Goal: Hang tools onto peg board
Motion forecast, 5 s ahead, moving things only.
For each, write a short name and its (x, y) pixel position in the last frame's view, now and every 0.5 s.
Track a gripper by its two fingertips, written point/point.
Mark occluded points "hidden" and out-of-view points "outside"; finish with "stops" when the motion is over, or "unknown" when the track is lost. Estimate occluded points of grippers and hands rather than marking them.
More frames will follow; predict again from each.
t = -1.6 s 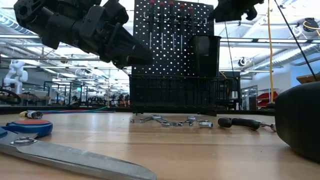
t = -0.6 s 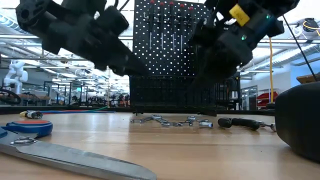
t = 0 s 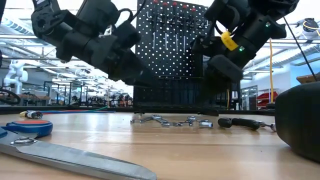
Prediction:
large silver wrench: (199, 122) (199, 122) (199, 122) (199, 122) (199, 122) (199, 122) (198, 122) (197, 122) (196, 122) (195, 122) (192, 122)
medium silver wrench: (189, 122) (189, 122) (189, 122) (189, 122) (189, 122) (189, 122) (188, 122) (187, 122) (187, 122) (186, 122) (182, 121)
robot's left gripper: (159, 84)/(158, 82) (153, 89)/(144, 86) (198, 94)/(196, 97) (214, 107)/(214, 107) (212, 108)/(212, 108) (208, 116)/(208, 116) (205, 127)/(205, 127) (197, 140)/(197, 140) stops
robot's right gripper: (192, 107)/(194, 105) (205, 112)/(200, 111) (206, 114)/(205, 114) (205, 112)/(205, 112) (208, 101)/(208, 101) (206, 95)/(206, 95) (201, 96)/(201, 96) (200, 105)/(207, 111) (193, 119)/(202, 126) (191, 127)/(201, 132) (202, 134)/(202, 134)

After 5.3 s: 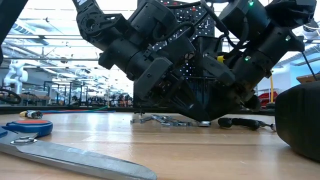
large silver wrench: (187, 122) (187, 122) (186, 122) (184, 122) (183, 122) (183, 122) (185, 118) (189, 108) (193, 98) (195, 97) (201, 45)
black-handled pliers: (241, 123) (235, 123) (231, 123) (231, 123) (231, 123) (231, 123) (231, 123) (229, 123) stops
robot's left gripper: (197, 140)/(196, 141) (195, 141)/(195, 142) (193, 143)/(193, 143) (188, 147)/(188, 147) (188, 147)/(188, 147) (188, 147)/(188, 147) (188, 147)/(188, 147) (188, 147)/(188, 148) (187, 119)/(186, 120) (182, 100)/(182, 100) (154, 29)/(153, 28)
robot's right gripper: (209, 133)/(209, 133) (218, 122)/(218, 122) (209, 118)/(213, 119) (196, 111)/(204, 116) (193, 112)/(200, 118) (186, 117)/(194, 125) (191, 120)/(198, 129) (194, 122)/(196, 125) (190, 80)/(190, 80) (193, 78)/(193, 78) (200, 36)/(200, 36)

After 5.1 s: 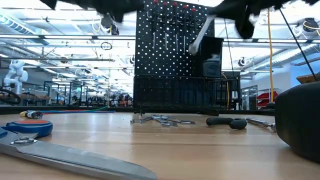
large silver wrench: (202, 33) (207, 32) (211, 31) hidden hidden hidden hidden hidden hidden hidden hidden
robot's left gripper: (146, 11)/(145, 10) outside (126, 14)/(125, 13) (126, 15)/(126, 14) (126, 16)/(126, 15) (126, 17)/(125, 16) (122, 20)/(121, 19) (142, 66)/(141, 66) (159, 89)/(159, 89) (156, 108)/(156, 108) (150, 108)/(150, 108)
robot's right gripper: (206, 21)/(206, 21) outside (212, 10)/(212, 10) (203, 27)/(203, 27) (202, 35)/(203, 35) (201, 34)/(206, 36) (200, 31)/(205, 35) (199, 53)/(201, 60) (184, 96)/(185, 96) (182, 98)/(182, 98) (183, 99)/(183, 99)

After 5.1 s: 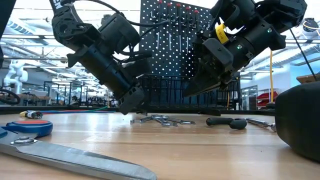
medium silver wrench: (178, 120) (178, 120) (178, 120) (178, 120) (178, 120) (178, 120) (178, 120) (179, 118) (182, 116) stops
black-handled pliers: (227, 123) (227, 123) (227, 123) (227, 123) (227, 123) (227, 123) (227, 123) (227, 123) (227, 123) (228, 123) (234, 123)
robot's left gripper: (150, 108)/(150, 108) (141, 103)/(142, 103) (143, 109)/(143, 109) (147, 112)/(147, 112) (158, 98)/(158, 98) (165, 103)/(165, 103) (167, 110)/(167, 110) (165, 113)/(165, 113) (167, 121)/(167, 121) stops
robot's right gripper: (183, 100)/(183, 100) (184, 101)/(184, 101) (184, 101)/(184, 101) (184, 101)/(184, 101) (182, 99)/(182, 99) (180, 102)/(180, 102) (180, 101)/(180, 101) (180, 102)/(180, 102) (184, 107)/(184, 107) (204, 123)/(200, 120) (207, 125)/(198, 116)

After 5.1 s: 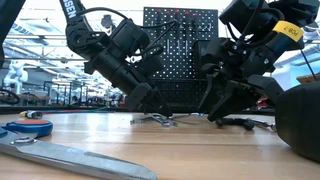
medium silver wrench: (185, 116) (180, 116) (175, 116) (174, 113) (175, 108) (178, 104) (177, 101) (185, 77) (207, 29) (226, 3) (212, 25)
black-handled pliers: (235, 123) (233, 120) (230, 123) (219, 124) (218, 124) (214, 124) (209, 123) stops
robot's left gripper: (166, 123)/(166, 123) (167, 124)/(167, 124) (166, 124)/(166, 124) (167, 124)/(167, 124) (167, 125)/(167, 125) (167, 124)/(167, 125) (167, 124)/(167, 124) (166, 107)/(166, 109) (160, 82)/(159, 82) (160, 80)/(160, 80) (160, 80)/(159, 80)
robot's right gripper: (207, 125)/(199, 116) (193, 133)/(185, 123) (183, 127)/(174, 115) (175, 130)/(168, 117) (177, 127)/(171, 112) (176, 123)/(172, 109) (170, 113)/(170, 112) (174, 86)/(174, 85) (201, 24)/(201, 24) (222, 1)/(222, 1) (208, 23)/(208, 23)

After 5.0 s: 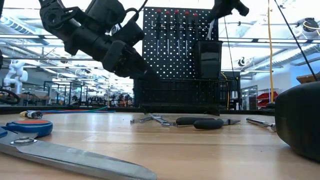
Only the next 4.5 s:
medium silver wrench: (212, 25) (209, 39) hidden hidden hidden hidden hidden hidden hidden hidden
small silver wrench: (161, 121) (161, 121) (161, 121) (161, 121) (161, 121) (161, 121) (161, 121) (161, 121) (163, 118) (166, 116)
robot's left gripper: (160, 80)/(159, 80) (159, 82)/(158, 82) (159, 82)/(158, 82) (159, 82)/(158, 83) (155, 88)/(152, 88) (158, 99)/(158, 102) (159, 99)/(159, 99) (162, 109)/(162, 109) (158, 113)/(158, 113) (158, 116)/(158, 116)
robot's right gripper: (208, 23)/(208, 23) (204, 37)/(204, 37) (204, 38)/(205, 38) (202, 35)/(207, 36) (198, 24)/(201, 29) (200, 54)/(199, 60) (192, 70)/(192, 70) (181, 78)/(181, 78) (182, 79)/(182, 79) (184, 80)/(184, 80)

